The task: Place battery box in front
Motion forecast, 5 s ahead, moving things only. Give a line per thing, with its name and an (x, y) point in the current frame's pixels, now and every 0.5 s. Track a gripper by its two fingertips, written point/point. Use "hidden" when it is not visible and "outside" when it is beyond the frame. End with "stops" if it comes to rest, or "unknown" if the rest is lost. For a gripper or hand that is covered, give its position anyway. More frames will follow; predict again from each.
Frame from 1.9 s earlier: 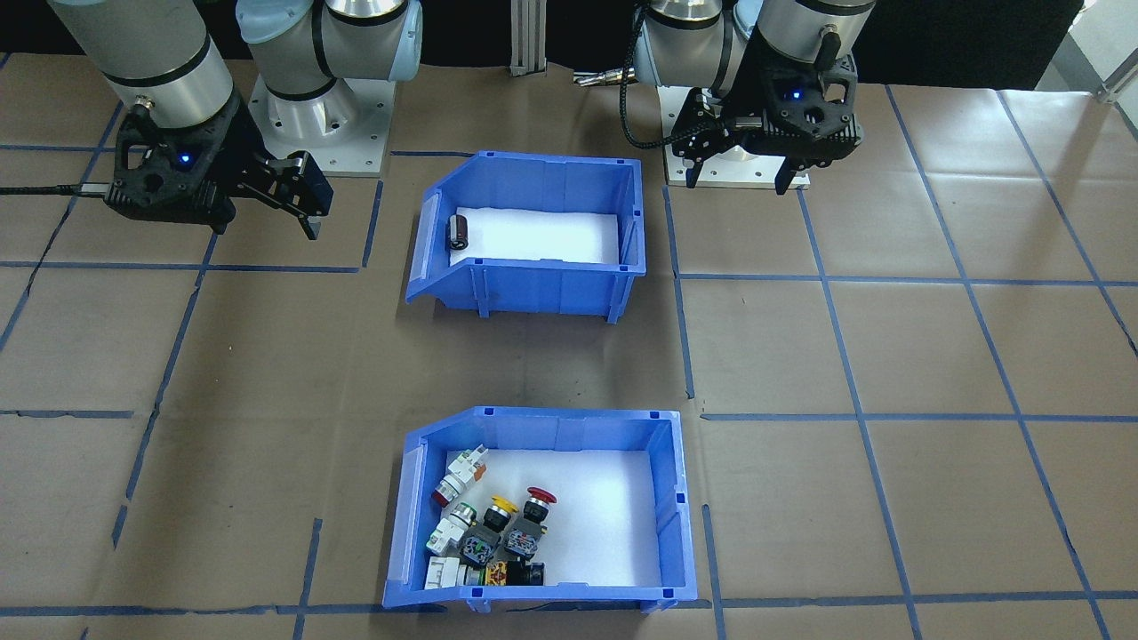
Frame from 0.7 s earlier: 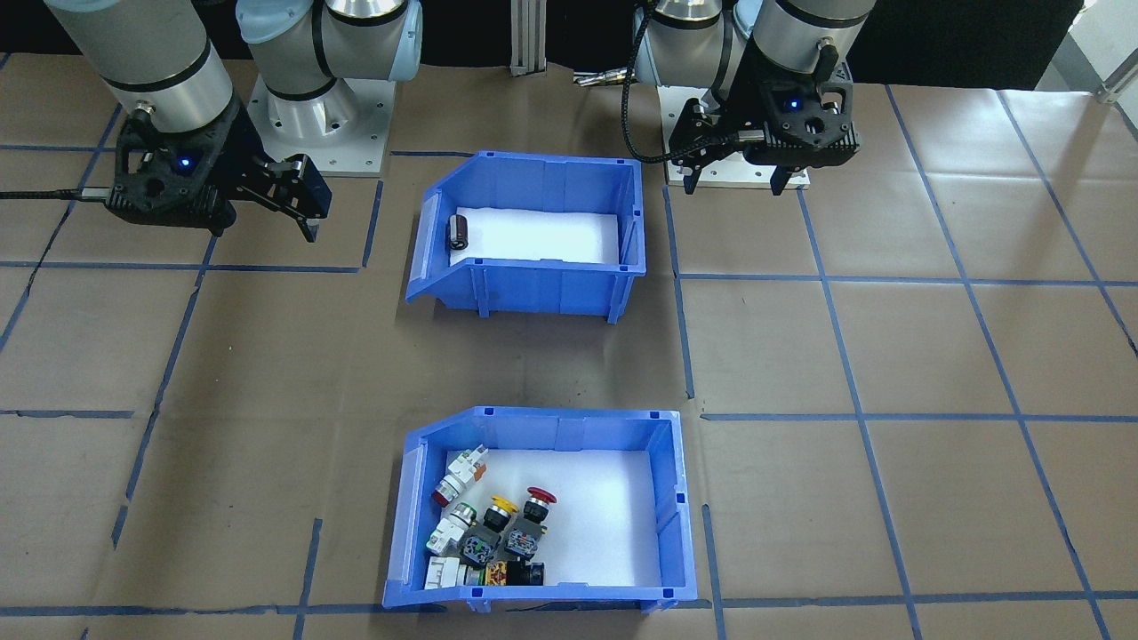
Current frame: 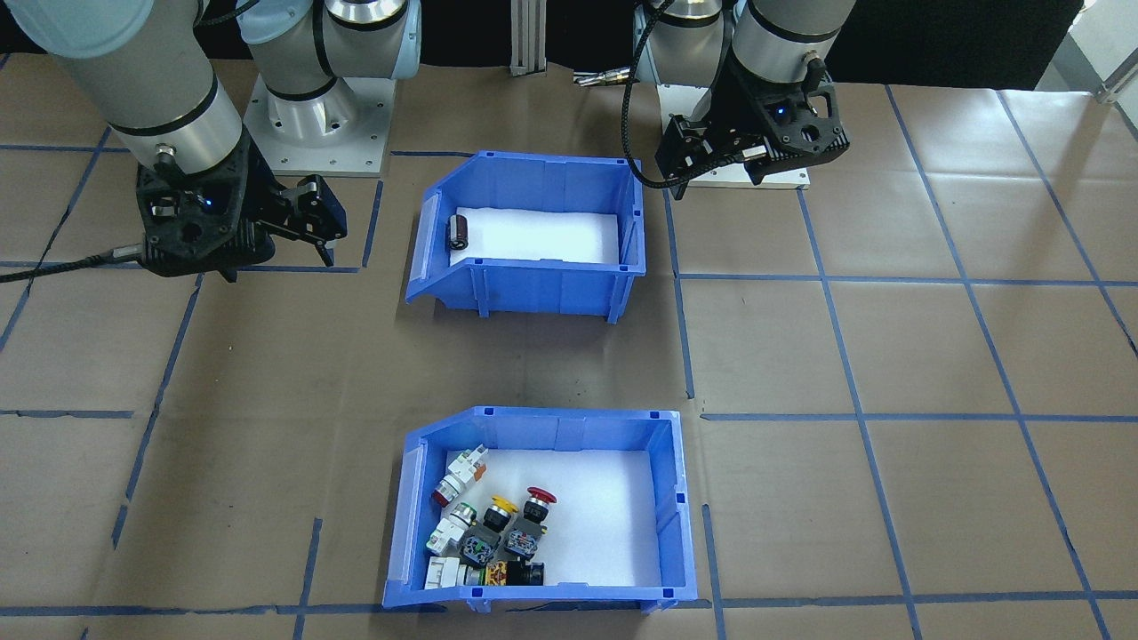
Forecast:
blue bin with batteries: (530, 236) (530, 236) (530, 236) (530, 236) (530, 236) (530, 236) (530, 236) (530, 236) (530, 236) (577, 259) (628, 283)
blue bin with push buttons: (541, 508) (541, 508) (541, 508) (541, 508) (541, 508) (541, 508) (512, 509) (476, 511) (440, 512) (347, 474) (250, 433)
left gripper: (329, 263)/(233, 281) (387, 328)/(316, 365) (451, 381)/(415, 413) (505, 415)/(495, 432) (535, 436)/(529, 451) (565, 456)/(563, 469) (544, 453)/(541, 464) (511, 444)/(507, 454) (477, 434)/(472, 443) (372, 394)/(367, 403) (261, 351)/(256, 360)
right gripper: (677, 197)/(757, 183) (626, 178)/(691, 155) (593, 154)/(632, 131) (582, 144)/(598, 125) (580, 158)/(592, 141) (578, 172)/(586, 157) (572, 180)/(579, 167) (566, 186)/(571, 176) (559, 193)/(563, 184) (600, 211)/(605, 202) (646, 229)/(651, 220)

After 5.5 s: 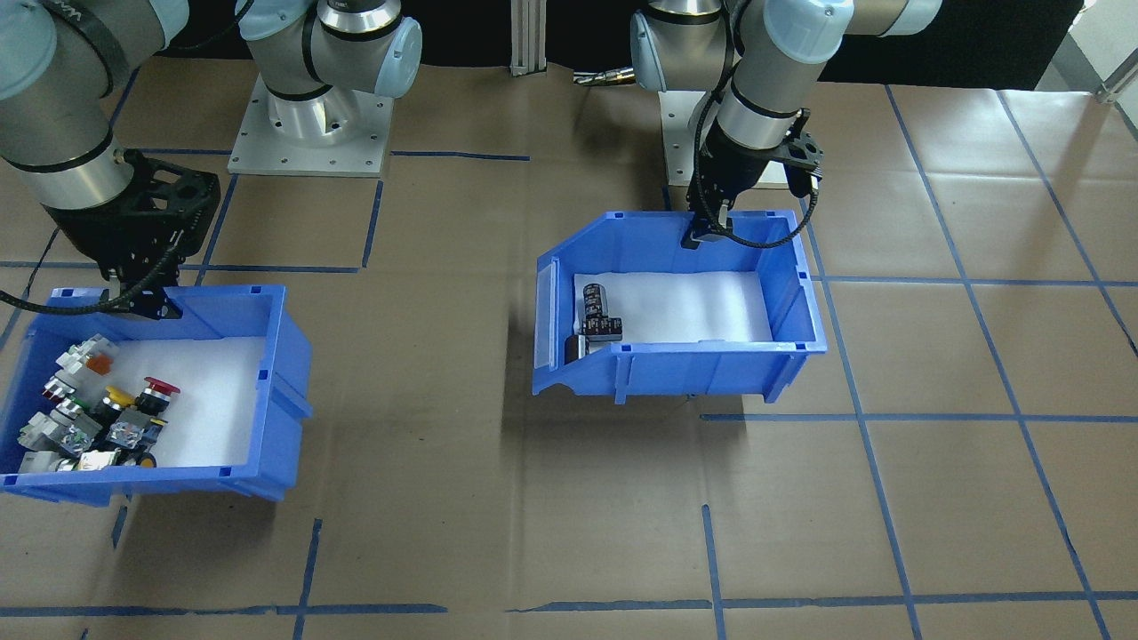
blue bin with batteries: (677, 306) (624, 387) (570, 468) (521, 540) (508, 535) (497, 529) (502, 525) stops
blue bin with push buttons: (156, 393) (179, 361) (201, 329) (225, 299) (260, 289) (295, 278) (326, 272) (358, 265) (390, 264) (423, 265) (440, 270)
left gripper: (155, 309)/(149, 318) (179, 280)/(175, 289) (204, 251)/(200, 259) (230, 225)/(227, 232) (268, 216)/(265, 223) (305, 207)/(302, 215) (339, 202)/(336, 209) (372, 197)/(370, 204) (402, 196)/(401, 203) (432, 197)/(432, 204) (452, 204)/(452, 211)
right gripper: (690, 247)/(695, 238) (649, 330)/(653, 321) (608, 414)/(611, 403) (571, 486)/(573, 476) (555, 481)/(557, 471) (543, 475)/(545, 464) (567, 457)/(576, 446) (591, 439)/(607, 427) (650, 370)/(697, 356) (719, 286)/(803, 272) (734, 253)/(826, 245)

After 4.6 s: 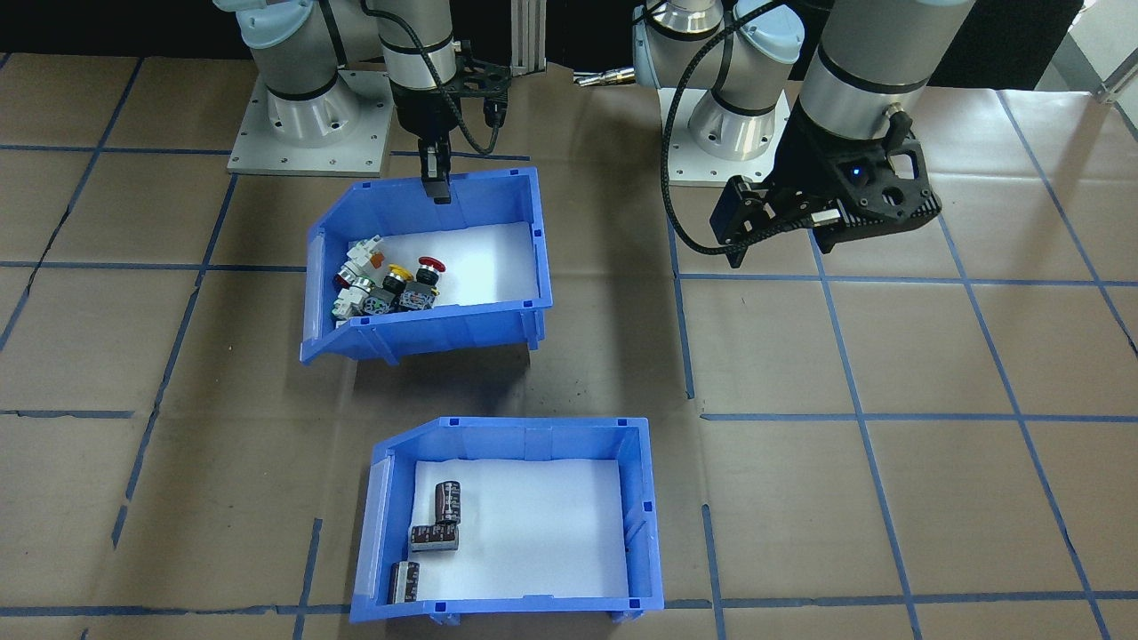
blue bin with push buttons: (430, 265) (443, 271) (456, 277) (464, 282) stops
left gripper: (439, 197)/(439, 204) (456, 206)/(456, 213) (473, 214)/(472, 222) (477, 217)/(475, 227) (452, 218)/(439, 231) (397, 239)/(348, 251) (342, 259)/(257, 272) (307, 268)/(201, 278) (306, 256)/(206, 262) (305, 244)/(211, 245) (304, 238)/(213, 236)
right gripper: (734, 267)/(827, 252) (734, 249)/(826, 242) (734, 231)/(825, 232) (736, 223)/(826, 228) (737, 228)/(828, 233) (735, 229)/(826, 234) (732, 230)/(823, 236) stops

